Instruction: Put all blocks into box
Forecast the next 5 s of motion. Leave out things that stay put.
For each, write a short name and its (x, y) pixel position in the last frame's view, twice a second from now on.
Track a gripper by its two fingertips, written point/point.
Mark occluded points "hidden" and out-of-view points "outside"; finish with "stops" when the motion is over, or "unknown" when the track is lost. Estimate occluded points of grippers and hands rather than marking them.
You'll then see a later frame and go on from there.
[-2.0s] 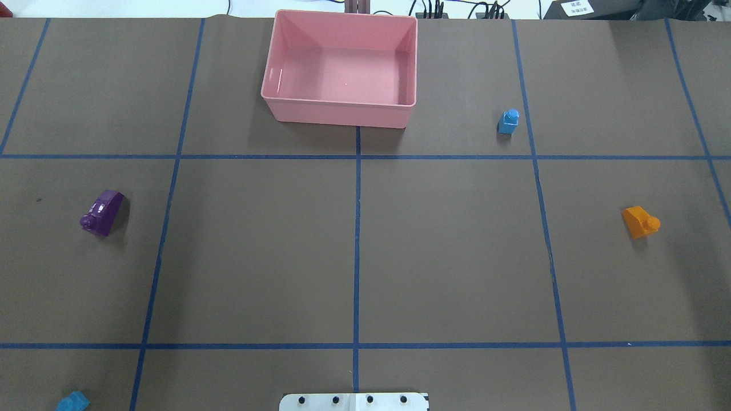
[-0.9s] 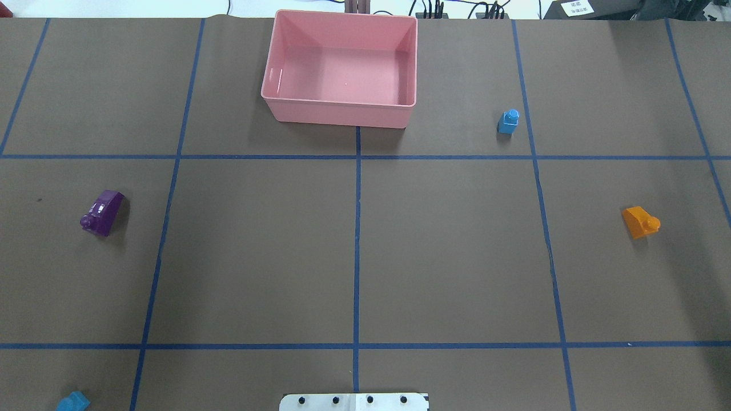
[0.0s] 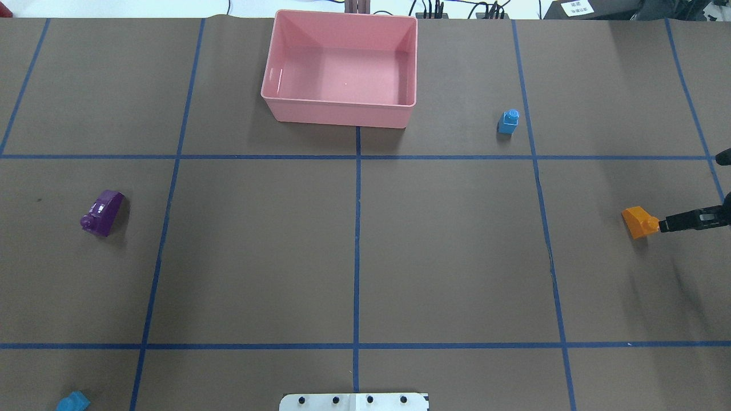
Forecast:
orange block: (641, 221) (641, 221) (641, 221) (639, 217) (623, 194) (575, 153) (459, 71) hidden hidden hidden (377, 91)
robot's right gripper: (665, 225)/(706, 220) (638, 226)/(676, 219) (631, 223)/(659, 218) (636, 221)/(649, 218) (616, 195)/(630, 192) (550, 138)/(565, 137) (450, 66)/(468, 68) (380, 29)/(398, 31) (382, 47)/(398, 48) (384, 58)/(400, 58) (386, 60)/(404, 59)

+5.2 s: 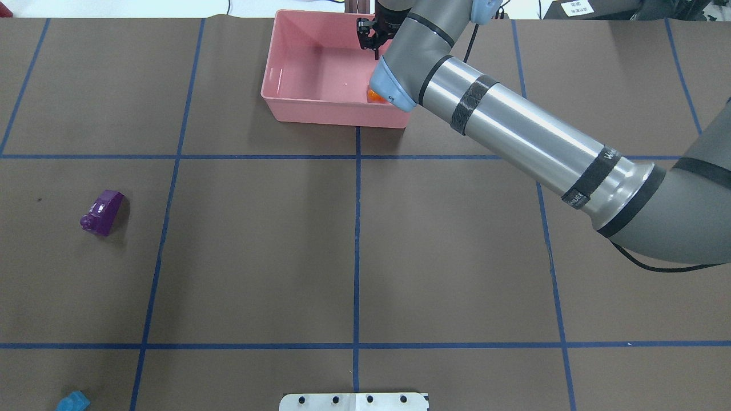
purple block: (102, 213) (102, 213) (102, 213) (102, 213) (102, 213) (102, 213) (102, 213) (104, 210) (153, 164) (210, 111) (267, 58)
robot's left gripper: outside outside outside outside (31, 195)/(69, 206) (76, 203)/(113, 215) (82, 209)/(113, 218) (94, 211)/(108, 215) (130, 182)/(145, 185) (191, 124)/(207, 125) (256, 57)/(273, 57)
robot's right gripper: (380, 58)/(409, 56) (369, 39)/(413, 38) (401, 49)/(448, 49) (472, 94)/(521, 91) (553, 147)/(601, 136) (587, 173)/(633, 160) (589, 178)/(634, 165) (589, 178)/(634, 165) (589, 178)/(633, 165) (583, 175)/(628, 162) (582, 174)/(626, 160)

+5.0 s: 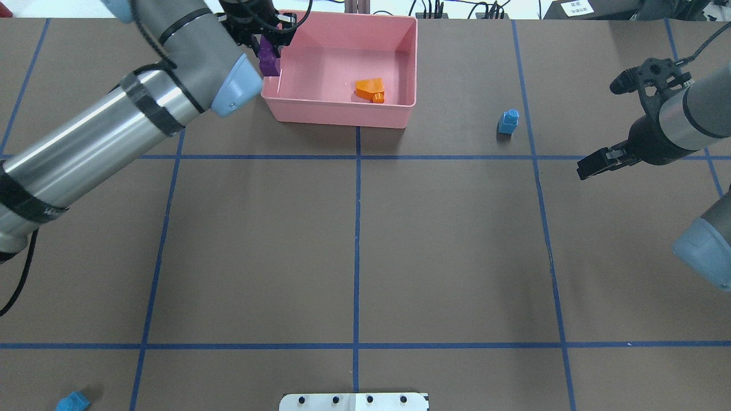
purple block: (268, 56) hidden hidden hidden (287, 88) stops
small blue block: (508, 121) (508, 121) (508, 121) (508, 121) (508, 121) (508, 121) (508, 121) (509, 121) (512, 120) (510, 121) (494, 113)
robot's left gripper: (258, 55)/(274, 56) (287, 33)/(303, 34) (287, 44)/(302, 47) (273, 59)/(288, 62) (267, 67)/(287, 71) (237, 63)/(276, 70) (162, 85)/(199, 96) (124, 109)/(161, 123) stops
robot's right gripper: (582, 174)/(626, 160) (580, 173)/(624, 159) (579, 172)/(623, 159) (579, 172)/(624, 159) (580, 173)/(624, 159) (561, 160)/(604, 147) (524, 132)/(563, 122) (507, 120)/(544, 114) (499, 121)/(533, 117) (495, 122)/(524, 119) (496, 116)/(510, 114)

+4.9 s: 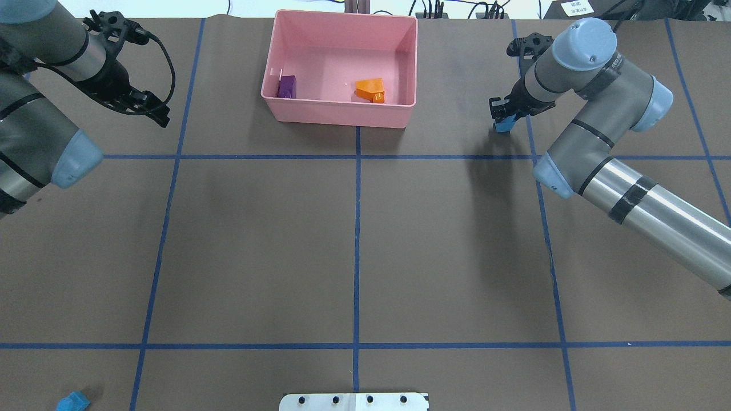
small blue block: (505, 120) (460, 91) (415, 61) (380, 55) (379, 63) hidden (378, 102) stops
robot's left gripper: (128, 109)/(165, 123) (129, 109)/(166, 123) (130, 110)/(167, 123) (130, 110)/(168, 123) (130, 110)/(168, 123) (122, 114)/(160, 127) (69, 157)/(109, 170) (59, 221)/(97, 239) (47, 292)/(83, 319) (32, 345)/(66, 378) (41, 385)/outside
robot's right gripper: (497, 119)/(513, 118) (480, 84)/(494, 83) (417, 41)/(433, 43) (374, 56)/(389, 58) (373, 63)/(393, 64) (373, 58)/(416, 62) (414, 75)/(460, 79) (492, 123)/(541, 122) (584, 185)/(637, 181) (655, 236)/(707, 229) (676, 251)/(727, 244)

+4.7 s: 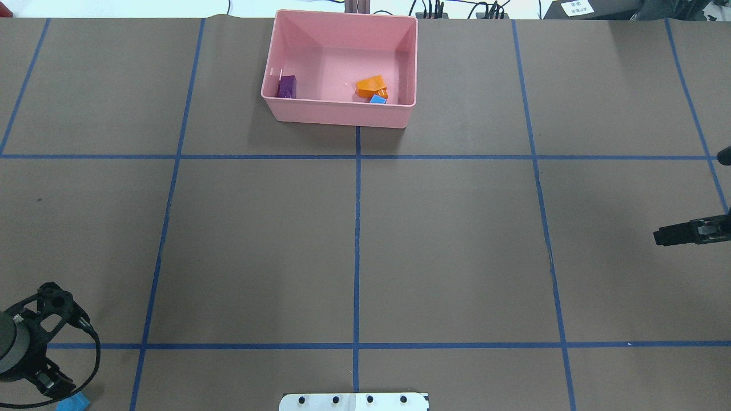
long blue block: (72, 404) (72, 404) (72, 404) (73, 404) (74, 402) (111, 356) (163, 292) (221, 201) (278, 109) (309, 74) (319, 62)
robot's left gripper: (37, 368)/(69, 402) (42, 391)/outside (47, 397)/outside (54, 402)/outside (59, 404)/outside (91, 359)/(103, 368) (154, 276)/(168, 282) (209, 187)/(225, 190) (265, 90)/(281, 91) (308, 36)/(323, 36) (305, 41)/(319, 40)
robot's right gripper: (672, 248)/(723, 240) (676, 252)/(727, 244) (673, 252)/(725, 245) (671, 251)/(722, 244) (667, 249)/(717, 242) (661, 246)/(710, 238) (658, 245)/(707, 237) (655, 243)/(703, 235) (661, 246)/(706, 235) (691, 250)/outside outside

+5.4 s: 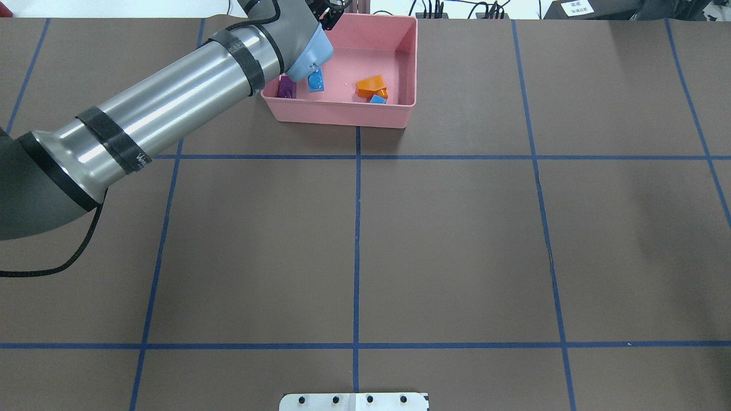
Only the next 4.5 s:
long blue block: (314, 66) (300, 83) stops
robot's left gripper: (302, 43)/(315, 42) (292, 41)/(334, 39) (212, 74)/(256, 84) (60, 106)/(99, 129) (32, 111)/(70, 136) (15, 123)/(52, 150) (13, 124)/(49, 151) (8, 120)/(44, 147) outside outside
robot's right gripper: outside outside outside outside outside outside outside outside outside (718, 261)/outside

